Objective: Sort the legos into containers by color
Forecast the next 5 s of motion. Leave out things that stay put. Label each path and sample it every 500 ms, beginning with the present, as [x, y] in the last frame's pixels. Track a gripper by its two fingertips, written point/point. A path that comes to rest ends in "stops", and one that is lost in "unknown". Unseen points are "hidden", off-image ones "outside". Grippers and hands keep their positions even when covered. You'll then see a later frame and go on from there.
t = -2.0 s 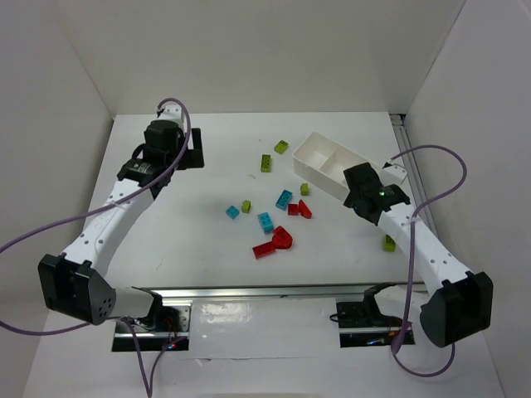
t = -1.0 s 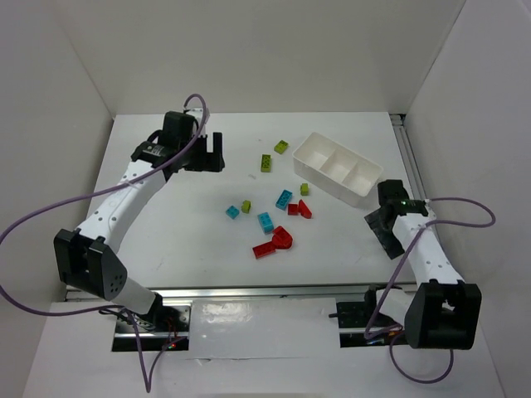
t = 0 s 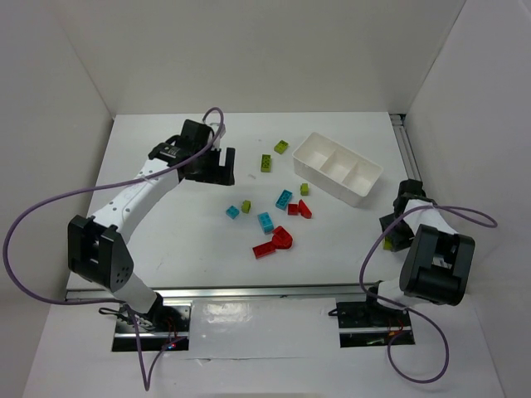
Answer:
lime green square brick: [389, 243] [389, 232] [389, 232] [389, 232] [388, 231] [387, 226] [360, 184] [343, 163] hidden hidden hidden
robot's right gripper: [386, 233]/[394, 250] [392, 219]/[396, 229] [384, 188]/[397, 207] [380, 223]/[395, 243] [385, 224]/[396, 235] [386, 220]/[396, 231] [371, 164]/[383, 174] [336, 152]/[356, 162] [304, 179]/[327, 183] [298, 192]/[314, 195] [301, 188]/[307, 188]

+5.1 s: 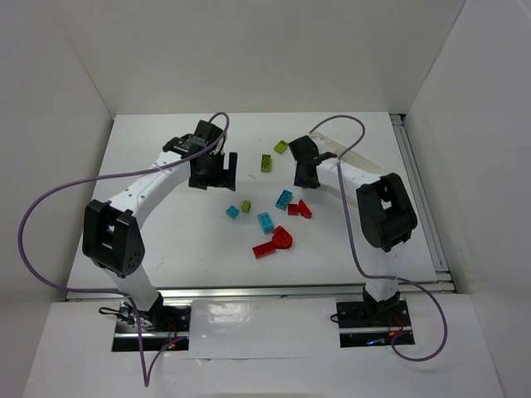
small lime green brick: [246, 206] [246, 206] [246, 206] [246, 206] [246, 206] [246, 206] [250, 203] hidden [341, 163] hidden [341, 163]
robot's left gripper: [207, 188]/[233, 188] [218, 195]/[243, 198] [223, 191]/[247, 194] [191, 183]/[217, 180] [175, 189]/[200, 181] [176, 190]/[201, 182] [177, 189]/[202, 181] [192, 190]/[218, 185] [204, 190]/[230, 187] [192, 185]/[218, 180] [177, 186]/[203, 179]
robot's right gripper: [301, 184]/[308, 185] [338, 159]/[345, 161] [334, 154]/[354, 162] [252, 180]/[276, 179] [239, 200]/[257, 198] [241, 201]/[258, 199] [245, 204]/[250, 204] [311, 139]/[317, 141] [339, 149]/[352, 155] [273, 146]/[293, 148] [254, 169]/[274, 169]

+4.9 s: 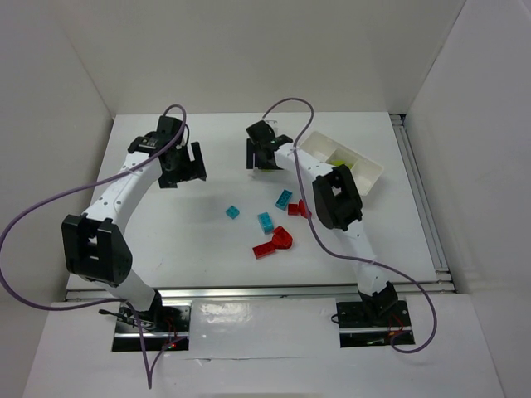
long lime green brick: [265, 163] [263, 156] hidden [343, 172] hidden hidden hidden hidden [344, 172] stops
lime green square brick: hidden hidden [281, 147] [281, 147] [281, 147] hidden hidden hidden hidden hidden [329, 170]
robot's left gripper: [177, 185]/[203, 178] [177, 187]/[203, 180] [180, 187]/[206, 180] [182, 188]/[207, 181] [183, 187]/[209, 181] [183, 188]/[209, 181] [183, 188]/[209, 182] [185, 189]/[210, 183] [212, 203]/[237, 202] [216, 210]/[241, 207] [218, 214]/[242, 211]
robot's right gripper: [253, 167]/[273, 167] [260, 156]/[267, 157] [329, 134]/[337, 137] [331, 150]/[348, 156] [272, 133]/[289, 136] [268, 147]/[286, 150] [272, 147]/[287, 151] [267, 146]/[275, 148] [332, 137]/[342, 141] [347, 164]/[356, 168] [329, 164]/[345, 169]

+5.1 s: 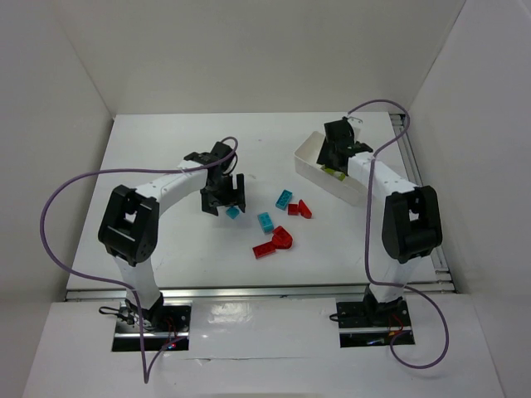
lime green square brick: hidden hidden [347, 168] [347, 168] [347, 168] [347, 168] [338, 169] [316, 169] [308, 164] stops
small lime green brick: [335, 167] hidden [335, 167] [335, 167] [335, 167] [335, 167] [327, 166] [304, 165] [296, 163] stops
small lime green brick: hidden hidden [341, 163] [341, 163] [341, 163] [341, 163] [332, 163] [309, 163] [301, 161] stops
long lime green brick: [344, 172] hidden [344, 172] [344, 172] [344, 172] [344, 172] [335, 172] [312, 172] [305, 171] stops
lime green square brick: [329, 170] hidden hidden hidden [329, 170] [329, 170] [321, 170] [300, 169] [291, 168] stops
long teal brick: [284, 199] [284, 199] [283, 197] [285, 182] [316, 150] [316, 157] [308, 157] [285, 158] [276, 158] stops
small teal square brick: [232, 212] [232, 212] [232, 212] [232, 212] [232, 212] [233, 209] [227, 194] [217, 173] [243, 154] [264, 154] [264, 164]
white three-compartment tray: [337, 168] [337, 168] [337, 168] [337, 168] [337, 168] [337, 168] [329, 168] [307, 168] [298, 166] stops
robot's left gripper: [218, 214]/[243, 211] [217, 219]/[241, 216] [217, 216]/[241, 213] [216, 216]/[239, 213] [219, 216]/[240, 214] [225, 214]/[237, 212] [226, 199]/[235, 198] [201, 184]/[210, 181] [228, 160]/[236, 158] [264, 157]/[274, 156] [254, 150]/[276, 148]
robot's right gripper: [324, 161]/[339, 166] [282, 175]/[304, 177] [275, 199]/[294, 200] [277, 180]/[286, 180] [315, 142]/[325, 145] [305, 141]/[324, 147] [281, 150]/[298, 154] [237, 155]/[252, 158] [281, 134]/[302, 141] [318, 184]/[341, 191] [301, 220]/[322, 218]

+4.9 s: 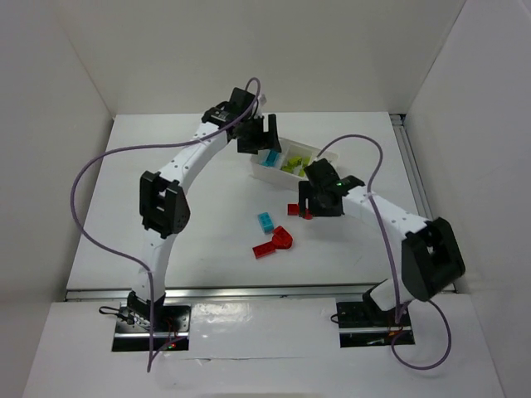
long teal brick: [265, 222] [265, 222] [265, 222] [265, 222] [265, 220] [264, 205] [261, 153] [273, 160] stops
red sloped brick: [305, 211] [305, 211] [305, 212] hidden [320, 174] [321, 173] hidden [323, 173] [323, 173] hidden [323, 173]
robot's left gripper: [258, 152]/[280, 150] [236, 191]/[258, 190] [234, 223]/[257, 222] [250, 221]/[273, 219] [253, 221]/[274, 218] [260, 218]/[267, 218] [257, 143]/[264, 141] [255, 152]/[277, 147] [235, 145]/[260, 142] [220, 231]/[245, 239] [242, 248]/[262, 265]
robot's right gripper: [303, 214]/[324, 214] [298, 217]/[317, 213] [299, 213]/[306, 211] [310, 167]/[318, 167] [316, 164]/[340, 167] [323, 150]/[349, 156] [302, 193]/[328, 196] [287, 209]/[311, 210] [284, 208]/[295, 208] [297, 176]/[306, 176] [314, 162]/[330, 166]

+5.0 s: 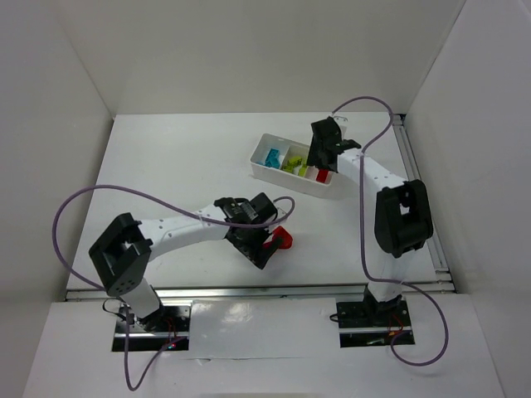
narrow red brick: [282, 233] [282, 233] [282, 233] [284, 233] [285, 230] [285, 230] hidden hidden hidden hidden [312, 169]
robot's left gripper: [242, 248]/[262, 265] [248, 241]/[266, 259] [252, 245]/[270, 264] [255, 245]/[267, 256] [252, 237]/[261, 245] [227, 221]/[249, 228] [217, 217]/[239, 217] [228, 223]/[251, 224] [231, 222]/[255, 223] [221, 215]/[245, 215] [212, 209]/[236, 207]
robot's right gripper: [314, 162]/[330, 166] [310, 165]/[332, 169] [293, 206]/[315, 208] [318, 190]/[341, 197] [318, 191]/[340, 197] [285, 225]/[307, 223] [285, 236]/[295, 233] [300, 184]/[310, 183] [314, 162]/[333, 166] [288, 189]/[312, 187] [277, 239]/[300, 227]

